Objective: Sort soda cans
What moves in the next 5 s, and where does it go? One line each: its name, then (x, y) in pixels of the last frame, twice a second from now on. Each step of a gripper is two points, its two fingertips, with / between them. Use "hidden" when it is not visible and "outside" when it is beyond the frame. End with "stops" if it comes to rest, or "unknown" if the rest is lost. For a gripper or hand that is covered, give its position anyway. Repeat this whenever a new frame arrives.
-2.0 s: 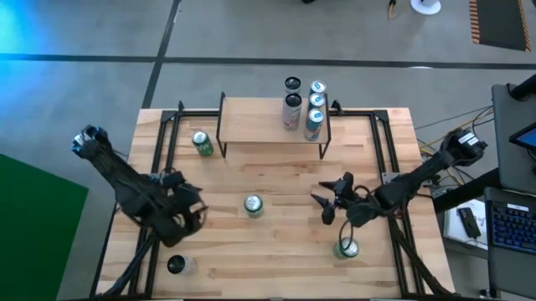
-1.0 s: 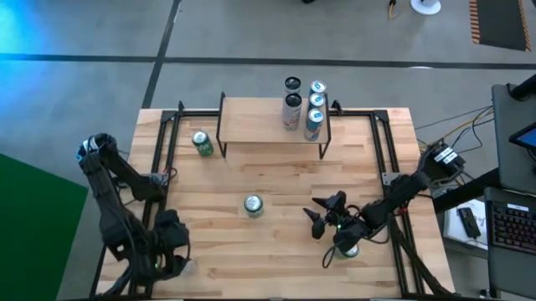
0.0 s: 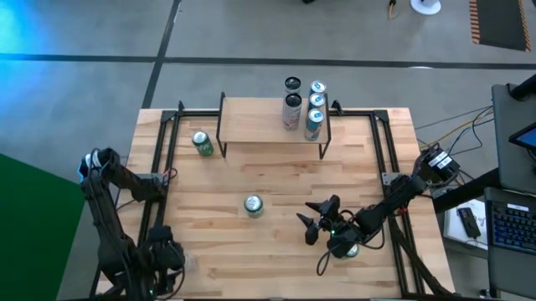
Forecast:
silver can with black top: (183, 263) (191, 256) (211, 257) (239, 251) (249, 243) (254, 233) (259, 222) (269, 210) (278, 201) stops
robot's left gripper: (180, 247)/(182, 271) (186, 249)/(183, 265) (209, 250)/(202, 266) (241, 241)/(231, 257) (251, 235)/(241, 249) (258, 228)/(248, 243) (262, 224)/(251, 242) (262, 195)/(258, 220) (271, 183)/(272, 207) (284, 190)/(286, 213) (286, 189)/(288, 205)
robot's right gripper: (297, 214)/(305, 205) (295, 215)/(302, 205) (277, 251)/(276, 235) (262, 249)/(261, 230) (257, 248)/(255, 226) (259, 251)/(254, 230) (257, 241)/(255, 227) (266, 217)/(267, 202) (274, 210)/(277, 194) (274, 206)/(278, 191) (278, 207)/(281, 192)

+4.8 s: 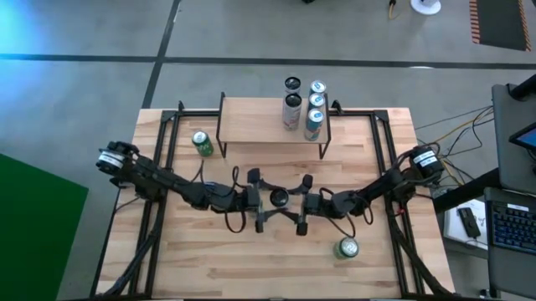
silver can with black top: (280, 199) (284, 183) (290, 153) (292, 135) (292, 130) (291, 125) stops
robot's left gripper: (285, 189)/(287, 207) (287, 174)/(290, 189) (297, 136)/(301, 152) (293, 117)/(299, 130) (294, 116)/(300, 129) (292, 110)/(298, 123) (295, 110)/(302, 122) (296, 109)/(303, 122) (295, 107)/(303, 123) (291, 103)/(299, 121) (272, 93)/(282, 112)
robot's right gripper: (277, 208)/(279, 193) (280, 199)/(285, 181) (300, 183)/(309, 168) (308, 183)/(316, 168) stops

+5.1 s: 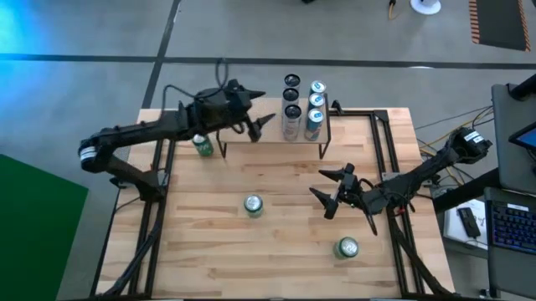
green soda can: (346, 248) (346, 248) (346, 248) (346, 248) (346, 248) (343, 250) (332, 249) (313, 239) (301, 234) hidden hidden
robot's left gripper: (265, 94)/(275, 113) (242, 135)/(248, 154) (247, 182)/(248, 202) (247, 185)/(250, 206) (246, 184)/(249, 205) (244, 184)/(247, 204) (246, 189)/(249, 208) (261, 205)/(260, 226) (281, 215)/(276, 239) (289, 217)/(282, 242) (289, 223)/(282, 243)
robot's right gripper: (310, 188)/(318, 172) (313, 201)/(320, 184) (336, 236)/(344, 220) (344, 253)/(355, 237) (341, 253)/(355, 237) (341, 256)/(351, 242) (332, 257)/(339, 242) (315, 242)/(321, 226) (302, 235)/(304, 218) (289, 240)/(288, 222) (288, 243)/(284, 225)

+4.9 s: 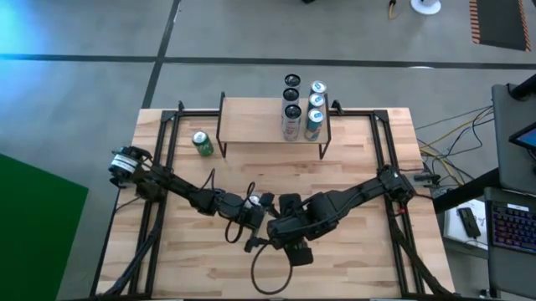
green soda can: hidden hidden hidden hidden hidden hidden (259, 135) (271, 110) (271, 99) stops
robot's left gripper: (289, 223)/(282, 243) (291, 223)/(284, 243) (292, 221)/(284, 245) (292, 221)/(285, 241) (293, 208)/(290, 228) (280, 189)/(279, 209) (262, 125)/(264, 143) (276, 96)/(279, 111) (272, 88)/(274, 101) (270, 88)/(273, 101) (265, 83)/(269, 100)
robot's right gripper: (287, 242)/(284, 224) (288, 243)/(285, 225) (286, 243)/(281, 225) (286, 242)/(280, 224) (288, 222)/(290, 201) (310, 217)/(317, 199) (302, 215)/(307, 198) (305, 208)/(310, 193) (310, 205)/(316, 190) stops

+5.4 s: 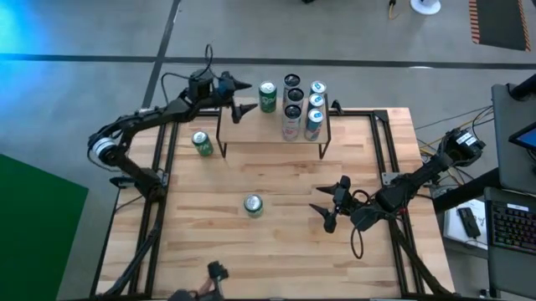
green soda can: (254, 206) (254, 206) (254, 206) (254, 206) (254, 206) (254, 206) (254, 206) (254, 206) (255, 207) (256, 206) (254, 176)
robot's left gripper: (252, 86)/(258, 104) (236, 139)/(241, 158) (234, 176)/(236, 196) (247, 175)/(252, 195) (259, 184)/(261, 206) (256, 189)/(255, 211) (252, 189)/(252, 209) (251, 200)/(251, 221) (253, 196)/(256, 215) (259, 197)/(262, 213) (256, 166)/(262, 183)
robot's right gripper: (310, 204)/(316, 190) (308, 204)/(313, 189) (303, 212)/(307, 195) (291, 212)/(296, 198) (292, 218)/(296, 201) (292, 214)/(299, 196) (287, 211)/(292, 194) (280, 217)/(285, 199) (282, 219)/(287, 201) stops

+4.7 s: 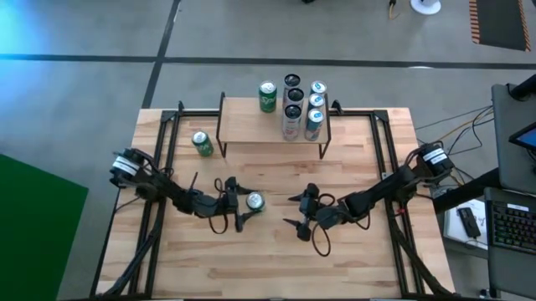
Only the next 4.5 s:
green soda can: (255, 202) (253, 159) (260, 133) (263, 120) (263, 118) (262, 117) (261, 116) (262, 115) (267, 115) (269, 115)
robot's left gripper: (258, 193)/(262, 209) (254, 148)/(261, 164) (258, 114)/(267, 129) (261, 106)/(271, 119) (262, 102)/(273, 117) (261, 103)/(272, 118) (248, 104)/(259, 120) (238, 109)/(251, 120) (244, 109)/(256, 119) (234, 114)/(244, 126)

